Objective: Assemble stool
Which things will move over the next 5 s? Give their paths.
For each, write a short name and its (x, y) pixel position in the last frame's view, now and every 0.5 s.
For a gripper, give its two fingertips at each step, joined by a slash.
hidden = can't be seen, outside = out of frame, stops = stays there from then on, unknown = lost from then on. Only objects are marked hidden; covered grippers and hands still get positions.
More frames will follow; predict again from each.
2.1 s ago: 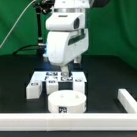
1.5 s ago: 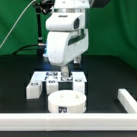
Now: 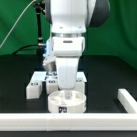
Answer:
round white stool seat: (67, 102) (67, 102) (72, 102) (83, 104) (94, 105) (104, 107) (109, 107) stops
gripper: (67, 98)/(68, 89) (68, 98)/(69, 92) (68, 97)/(69, 92) (69, 97)/(69, 93) (88, 100)/(88, 95) (105, 103)/(105, 98) (109, 104)/(109, 98) (106, 100)/(107, 91) (93, 79)/(97, 74) (79, 79)/(85, 75) (65, 79)/(80, 76)

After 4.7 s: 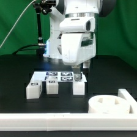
white stool leg with tags: (79, 86) (79, 86) (79, 86) (79, 86) (79, 86) (79, 86) (79, 86) (79, 86) (79, 86) (81, 84) (84, 76)
gripper: (78, 80)/(85, 75) (62, 80)/(80, 78) (61, 80)/(82, 78) (65, 80)/(88, 80) (69, 83)/(91, 83) (69, 81)/(90, 80) (71, 82)/(92, 81) (72, 85)/(93, 86) (70, 89)/(90, 89) (75, 89)/(86, 89) (78, 77)/(90, 76)

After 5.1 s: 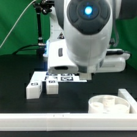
white stool leg with tags: (85, 73) (89, 71) (93, 72) (97, 75) (100, 78) (106, 78) (118, 79) (125, 79) (125, 85) (125, 91) (125, 93)
gripper: (79, 74)/(91, 73) (81, 76)/(93, 75) (87, 71)/(100, 70) (90, 73)/(104, 72) (92, 73)/(106, 72) (102, 69)/(117, 68) (107, 69)/(122, 68) (119, 71)/(134, 69) (120, 79)/(134, 77) (120, 84)/(135, 82) (119, 86)/(134, 85)

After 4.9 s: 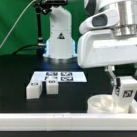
gripper: (119, 86)/(134, 84) (120, 87)/(134, 85) (119, 86)/(133, 84) (117, 85)/(135, 84) (112, 83)/outside (115, 72)/outside (114, 78)/outside (113, 78)/outside (113, 79)/outside (117, 82)/outside (113, 85)/outside

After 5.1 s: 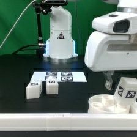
white stool leg with tags: (127, 94) (126, 94) (126, 94) (127, 93) (126, 92) (123, 92) stops
gripper: (113, 88)/outside (115, 88)/outside (121, 86)/(134, 85) (121, 86)/(135, 86) (120, 83)/(135, 84) (118, 83)/(132, 85) (118, 82)/(129, 85) (122, 82)/(127, 85) (128, 82)/(127, 86) (130, 82)/(128, 86) (133, 73)/(132, 78)

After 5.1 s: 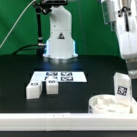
gripper: (133, 72)/(134, 77) (125, 73)/outside (122, 71)/outside (119, 72)/outside (115, 73)/outside (123, 77)/outside (125, 83)/(132, 78) (126, 85)/(129, 82) (124, 84)/(130, 82) (118, 84)/(130, 83) (117, 84)/(132, 85)

